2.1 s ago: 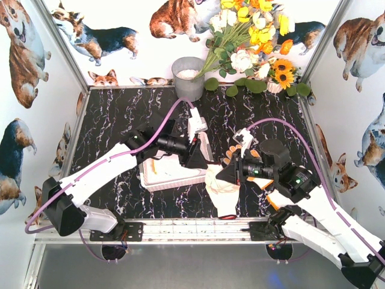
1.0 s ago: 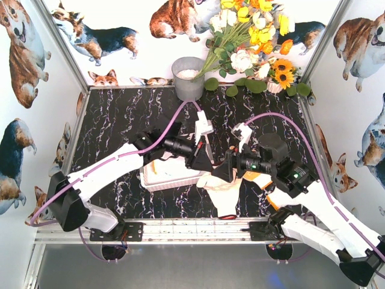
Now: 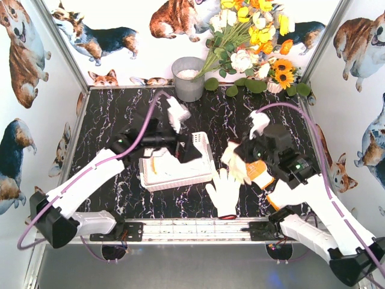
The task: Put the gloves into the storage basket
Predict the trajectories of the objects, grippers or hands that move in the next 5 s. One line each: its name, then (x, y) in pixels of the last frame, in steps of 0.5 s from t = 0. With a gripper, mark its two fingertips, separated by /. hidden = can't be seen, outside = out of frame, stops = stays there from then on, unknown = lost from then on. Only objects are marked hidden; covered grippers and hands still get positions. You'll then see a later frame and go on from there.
cream glove with red cuff: (236, 163) (237, 152) (227, 169) (226, 182) (225, 189) (225, 199) (225, 197) (226, 196) stops
robot's left gripper: (191, 141)/(202, 155) (173, 140)/(187, 149) (175, 139)/(187, 148) (174, 141)/(186, 150) (172, 145)/(185, 155) (182, 159)/(194, 170) (197, 188)/(209, 192) (205, 198)/(212, 198) (213, 204)/(218, 204) (216, 206)/(219, 206) (219, 206)/(219, 206)
robot's right gripper: (235, 150)/(235, 150) (231, 146)/(232, 146) (223, 160)/(224, 160) (222, 173)/(222, 173) (222, 188)/(222, 187) (221, 203)/(223, 186) (217, 187)/(230, 175) (238, 183)/(252, 188) (238, 188)/(247, 193) (236, 190)/(240, 192) (234, 190)/(234, 190)

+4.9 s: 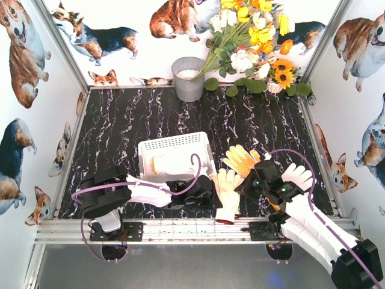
robot's left gripper: (218, 206)/(222, 206) (219, 206)/(219, 206) (222, 201)/(222, 201) (223, 199)/(223, 199) (223, 199)/(223, 199) (217, 199)/(225, 199) (206, 191)/(216, 190) (204, 187)/(212, 186) (206, 189)/(212, 188) (212, 191)/(215, 190) (212, 190)/(212, 190)
robot's right gripper: (235, 190)/(235, 190) (232, 185)/(232, 185) (231, 180)/(231, 180) (233, 179)/(233, 179) (233, 177)/(233, 177) (233, 174)/(241, 177) (231, 176)/(234, 177) (225, 190)/(226, 190) (220, 193)/(220, 193) stops

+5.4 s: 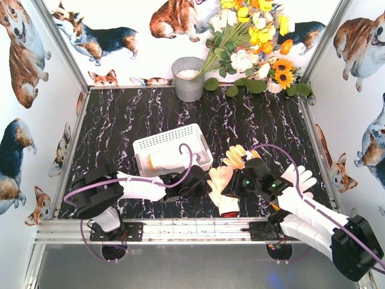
robot's left gripper: (212, 189)/(212, 189) (209, 192)/(209, 192) (208, 195)/(208, 195) (203, 192)/(210, 192) (223, 195)/(225, 195) (218, 202)/(219, 202) (217, 203)/(218, 203) (216, 203)/(217, 203) (208, 187)/(216, 189) (197, 188)/(206, 191) (204, 184)/(212, 188)
robot's right gripper: (222, 193)/(224, 194) (223, 196)/(226, 198) (222, 196)/(226, 197) (230, 192)/(236, 193) (231, 193)/(235, 194) (221, 178)/(223, 178) (217, 173)/(220, 174) (217, 171)/(217, 171) (217, 166)/(217, 166) (214, 171)/(214, 171) (211, 166)/(217, 167)

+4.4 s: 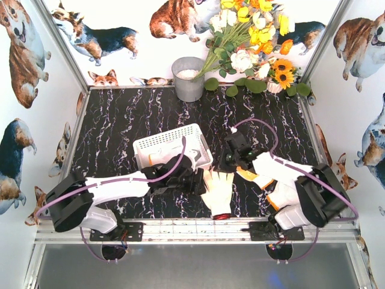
robot's left gripper: (196, 188)/(205, 191) (203, 185)/(211, 189) (211, 182)/(219, 185) (207, 183)/(215, 187) (203, 189)/(211, 193) (200, 192)/(207, 196) (200, 191)/(207, 202) (206, 196)/(213, 214) (215, 198)/(220, 216) (215, 199)/(217, 204) (214, 197)/(214, 197)
robot's right gripper: (214, 169)/(214, 169) (211, 168)/(215, 169) (222, 173)/(232, 175) (224, 196)/(234, 200) (224, 209)/(230, 213) (222, 213)/(227, 215) (222, 212)/(223, 213) (218, 205)/(219, 206) (214, 199)/(215, 200) (214, 200)/(215, 201) (215, 193)/(221, 201)

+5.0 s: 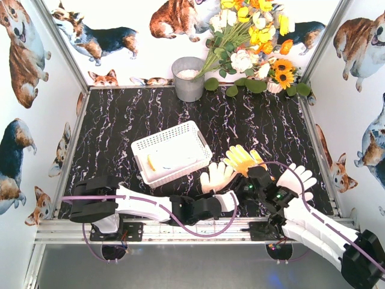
cream glove with red cuff: (217, 185) (216, 185) (214, 185) (212, 185) (211, 182) (211, 179) (204, 150) (191, 136) (178, 135) (173, 139) (172, 142)
cream glove with red cuff: (217, 186) (216, 186) (214, 187) (212, 186) (211, 183) (211, 180) (204, 151) hidden hidden hidden hidden
robot's left gripper: (214, 197)/(214, 197) (213, 198)/(213, 198) (209, 196)/(209, 196) (209, 197)/(209, 197) (207, 196)/(207, 197) (206, 184)/(206, 184) (193, 147)/(193, 147) (179, 133)/(179, 134) (163, 126)/(163, 126) (159, 130)/(159, 130) (159, 133)/(159, 134)
robot's right gripper: (215, 194)/(220, 201) (217, 185)/(223, 196) (217, 185)/(223, 197) (210, 182)/(215, 192) (212, 186)/(212, 187) (217, 173)/(217, 173) (210, 144)/(211, 145) (197, 135)/(198, 135) (179, 131)/(180, 131) (173, 135)/(174, 135) (173, 138)/(174, 138)

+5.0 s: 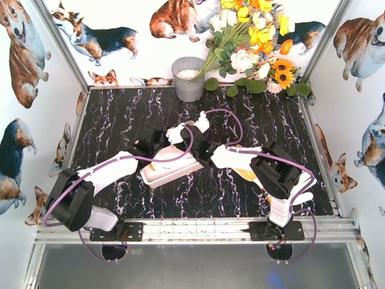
cream glove with red cuff: (172, 142) (171, 144) (170, 145) (170, 146) (167, 153) (165, 158) (165, 159) (165, 160) stops
cream glove with red cuff: hidden hidden hidden hidden (167, 155) (165, 159) (165, 160) stops
robot's left gripper: (159, 134)/(159, 134) (158, 139)/(158, 139) (158, 144)/(158, 144) (153, 141)/(157, 149) (141, 139)/(150, 151) (139, 141)/(152, 152) (138, 144)/(153, 152) (135, 146)/(151, 153) (135, 146)/(151, 153) (135, 147)/(152, 153) (130, 144)/(149, 150)
robot's right gripper: (173, 138)/(174, 138) (171, 144)/(171, 144) (171, 149)/(172, 149) (173, 153)/(173, 153) (166, 157)/(167, 158) (169, 157)/(169, 157) (171, 158)/(171, 159) (171, 152)/(172, 153) (170, 156)/(171, 156) (168, 155)/(173, 159) (170, 153)/(180, 159)

